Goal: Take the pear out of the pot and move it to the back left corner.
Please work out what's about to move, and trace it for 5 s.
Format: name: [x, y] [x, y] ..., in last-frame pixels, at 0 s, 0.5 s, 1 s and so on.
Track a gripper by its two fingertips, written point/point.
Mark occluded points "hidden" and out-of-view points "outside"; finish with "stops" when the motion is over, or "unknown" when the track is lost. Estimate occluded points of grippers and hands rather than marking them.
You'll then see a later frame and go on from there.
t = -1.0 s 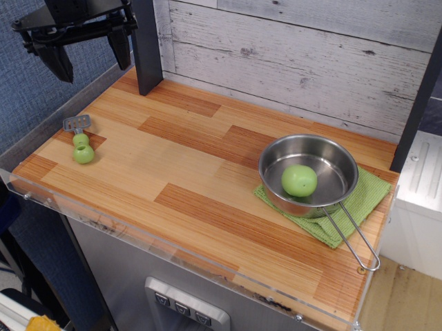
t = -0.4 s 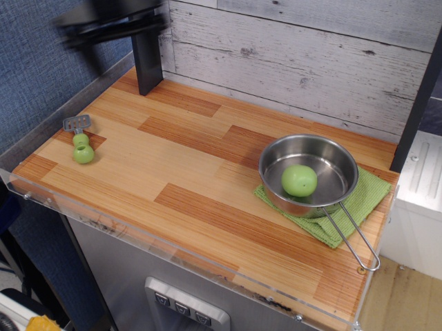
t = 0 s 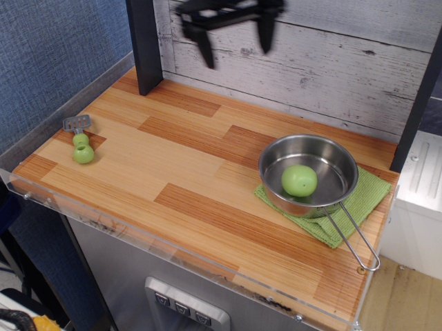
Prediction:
green pear: [299, 180] [299, 180] [299, 180] [299, 180] [299, 180] [300, 181] [303, 183] [302, 167] [306, 138] [260, 99] [197, 68]
black robot gripper: [212, 68]/[267, 54] [246, 124]/[301, 114] [262, 162]/[321, 157] [275, 170]/[333, 166] [277, 170]/[333, 169] [280, 176]/[329, 176] [283, 184]/[324, 185] [282, 167]/[324, 169] [284, 138]/[329, 139] [238, 100]/[281, 98] [178, 71]/[215, 66]

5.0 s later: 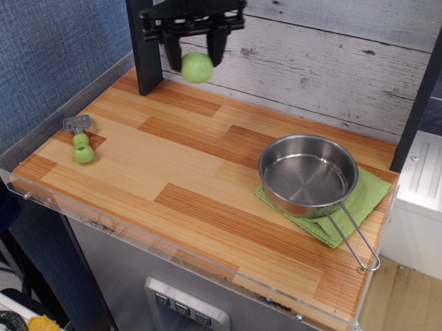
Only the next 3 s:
green pear: [197, 68] [175, 83] [160, 98] [160, 104] [160, 110] [161, 107] [162, 105]
black robot gripper: [178, 71]/[215, 66] [158, 86]/[193, 82] [143, 99]/[175, 99] [143, 109]/[178, 108] [143, 119]/[181, 117] [139, 112]/[182, 109] [132, 89]/[180, 84]

